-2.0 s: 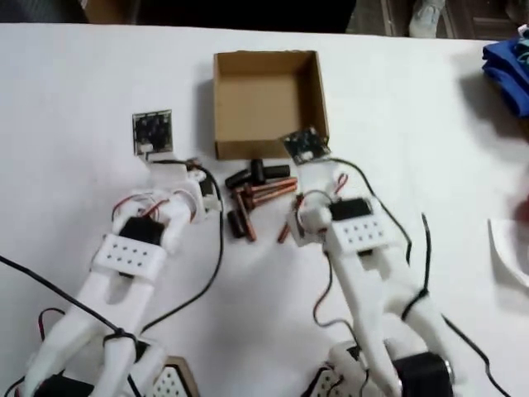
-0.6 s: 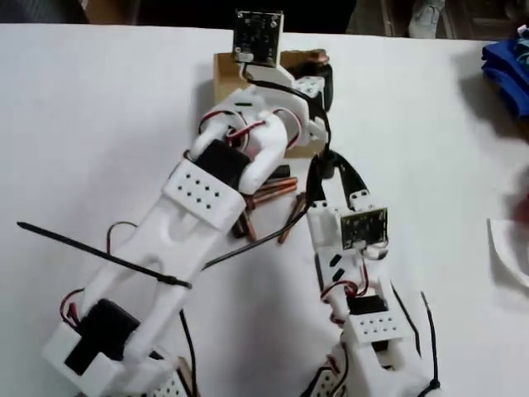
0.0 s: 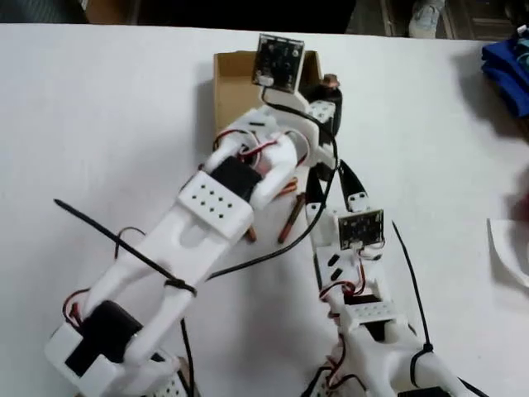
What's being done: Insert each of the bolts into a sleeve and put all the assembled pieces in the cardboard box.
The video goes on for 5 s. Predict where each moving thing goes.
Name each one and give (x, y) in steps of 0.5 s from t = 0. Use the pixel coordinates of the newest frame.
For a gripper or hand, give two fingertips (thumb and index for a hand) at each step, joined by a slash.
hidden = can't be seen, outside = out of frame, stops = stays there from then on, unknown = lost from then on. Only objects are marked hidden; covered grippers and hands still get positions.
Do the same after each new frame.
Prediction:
copper bolt: (328, 94) (329, 100) (331, 109) (330, 111) (326, 114) (328, 132) (331, 146) (331, 147) hidden (324, 162) (321, 149)
black sleeve: (326, 169) hidden hidden hidden hidden hidden hidden hidden hidden (325, 160) (321, 148)
left gripper: (322, 87)/(336, 90) (323, 93)/(337, 96) (325, 102)/(338, 105) (324, 104)/(338, 107) (321, 107)/(335, 111) (323, 125)/(337, 129) (324, 137)/(346, 143) (317, 135)/(355, 147) (302, 118)/(352, 135) (240, 103)/(292, 120) (147, 130)/(196, 138)
right gripper: (317, 162)/(334, 158) (317, 161)/(334, 157) (317, 161)/(335, 157) (316, 159)/(334, 154) (315, 159)/(333, 155) (317, 159)/(335, 155) (318, 158)/(336, 154) (318, 158)/(336, 154) (318, 158)/(336, 154) (316, 152)/(334, 149) (312, 144)/(331, 142)
human hand: outside outside outside (340, 118)/(312, 101) (332, 133)/(307, 108) outside outside outside (353, 167)/(333, 148) (345, 164)/(336, 146) outside

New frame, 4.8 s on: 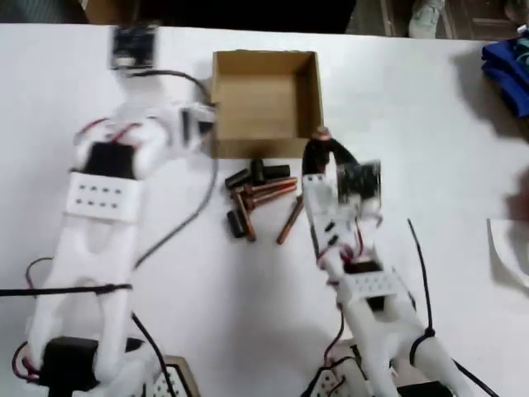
copper bolt: (321, 150) (322, 149) (312, 135) (303, 113) (302, 116) (303, 120) (303, 121) (304, 123) hidden hidden (309, 122)
black sleeve: (321, 150) (322, 146) hidden hidden hidden hidden hidden (303, 126) hidden hidden (308, 121)
left gripper: (161, 112)/(210, 127) (126, 157)/(174, 155) (128, 161)/(175, 160) (130, 167)/(176, 169) (131, 171)/(177, 175) (131, 171)/(177, 175) (131, 171)/(177, 175) (131, 171)/(177, 175) (132, 171)/(177, 175) (117, 175)/(163, 178) (57, 190)/(102, 184)
right gripper: (312, 143)/(331, 141) (312, 145)/(331, 144) (305, 130)/(322, 128) (295, 108)/(312, 106) (294, 112)/(311, 111) (294, 115)/(314, 114) (295, 116)/(318, 114) (295, 117)/(322, 115) (297, 132)/(326, 128) (286, 168)/(315, 159) (231, 233)/(255, 215)

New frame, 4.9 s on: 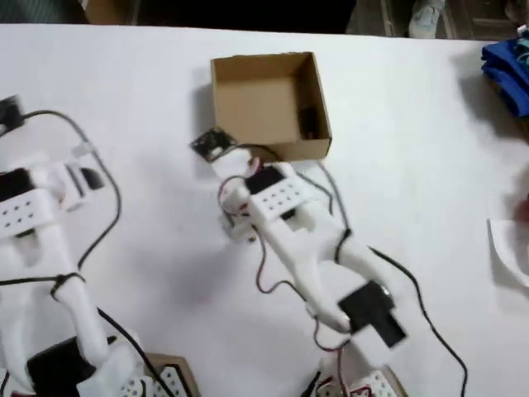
black sleeve: hidden hidden (236, 223) (236, 223) (235, 225) hidden hidden (309, 183) (384, 175) (422, 179) (422, 181)
left gripper: (58, 189)/(103, 184) (51, 193)/(96, 186) (45, 196)/(88, 189) (45, 196)/(89, 189) (45, 196)/(89, 189) (69, 196)/(114, 192) (93, 196)/(138, 195) (135, 195)/(178, 200) (205, 194)/(245, 207) (243, 200)/(280, 213) (256, 203)/(291, 213)
right gripper: (233, 232)/(257, 215) (223, 234)/(248, 216) (213, 236)/(240, 218) (220, 233)/(246, 217) (224, 228)/(241, 220) (244, 218)/(261, 211) (264, 208)/(281, 202) (300, 183)/(318, 180) (374, 171)/(394, 175) (413, 171)/(433, 178) (413, 173)/(434, 179)
human hand: outside outside outside outside outside outside outside (493, 163)/(456, 149) outside (514, 211)/(490, 189) outside

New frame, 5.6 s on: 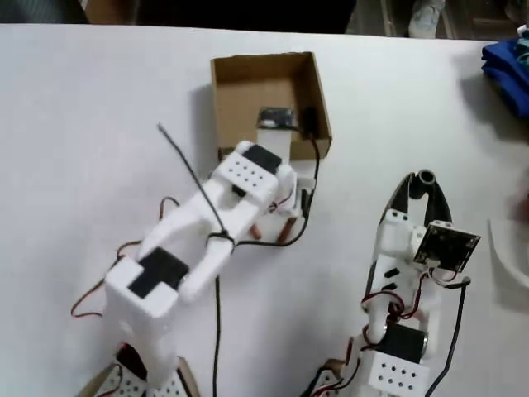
copper bolt: (293, 218) (292, 218) (290, 218) (289, 218) (288, 217) (289, 208) (301, 163) (312, 118) (289, 115) (283, 107) (285, 110)
black sleeve: (422, 184) (422, 184) (422, 184) (422, 184) (422, 184) (418, 182) (398, 176) (377, 170) (368, 171) (362, 163) (354, 164)
left gripper: (273, 208)/(305, 214) (274, 206)/(303, 213) (276, 205)/(301, 212) (279, 205)/(298, 211) (282, 206)/(297, 211) (286, 197)/(298, 202) (296, 154)/(309, 157) (307, 110)/(320, 112) (283, 105)/(296, 105) (276, 95)/(290, 95) (278, 98)/(292, 98)
right gripper: (413, 175)/(435, 180) (413, 175)/(435, 180) (413, 175)/(435, 180) (413, 175)/(435, 180) (413, 175)/(435, 180) (409, 173)/(431, 179) (388, 168)/(410, 172) (368, 162)/(389, 165) (359, 165)/(380, 168) (353, 157)/(374, 159) (345, 157)/(366, 159)

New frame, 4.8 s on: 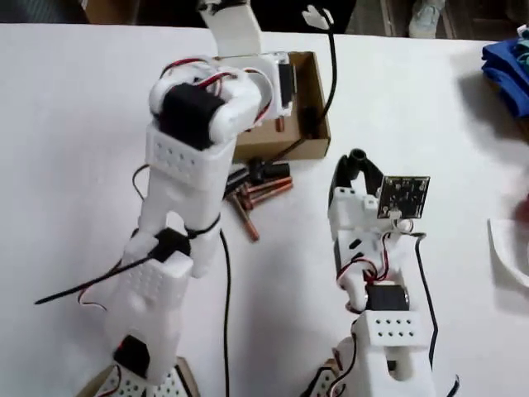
copper bolt: (281, 103) (291, 122) (261, 122) (256, 105) (273, 104) (295, 108) (312, 111) (314, 108) (315, 109) (311, 112) (308, 111)
black sleeve: (355, 164) (353, 164) (327, 162) (320, 157) hidden hidden hidden hidden hidden hidden (312, 159)
left gripper: (274, 91)/(288, 91) (284, 108)/(298, 108) (255, 114)/(270, 117) (249, 102)/(265, 105) (265, 101)/(282, 106) (286, 105)/(302, 110) (303, 107)/(319, 113) (304, 103)/(320, 109) (305, 104)/(321, 110) (302, 107)/(318, 113) (299, 106)/(316, 112)
right gripper: (345, 157)/(366, 159) (344, 157)/(365, 159) (318, 156)/(338, 155) (310, 152)/(330, 149) (306, 154)/(326, 151) (301, 157)/(321, 154) (298, 160)/(317, 157) (301, 159)/(320, 156) stops

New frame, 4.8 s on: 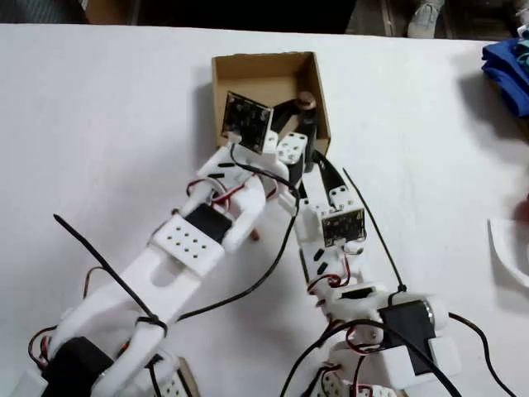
copper bolt: (306, 110) (312, 113) (312, 123) (311, 134) (310, 145) (309, 154) (312, 138) (307, 130) (301, 125) (296, 116) (293, 114)
black sleeve: (312, 159) hidden hidden hidden hidden hidden (312, 136) hidden hidden hidden hidden
left gripper: (297, 104)/(313, 110) (303, 108)/(320, 114) (303, 118)/(319, 125) (302, 129)/(331, 140) (300, 139)/(342, 156) (293, 135)/(337, 148) (238, 76)/(283, 90) (199, 99)/(244, 110) (166, 146)/(210, 153) (146, 175)/(190, 179) (146, 175)/(190, 179)
right gripper: (301, 157)/(320, 153) (304, 158)/(323, 155) (304, 159)/(323, 156) (304, 159)/(323, 156) (303, 159)/(322, 156) (303, 159)/(322, 156) (303, 139)/(323, 135) (298, 129)/(318, 125) (293, 122)/(311, 119) (287, 112)/(305, 110) (284, 109)/(302, 106)

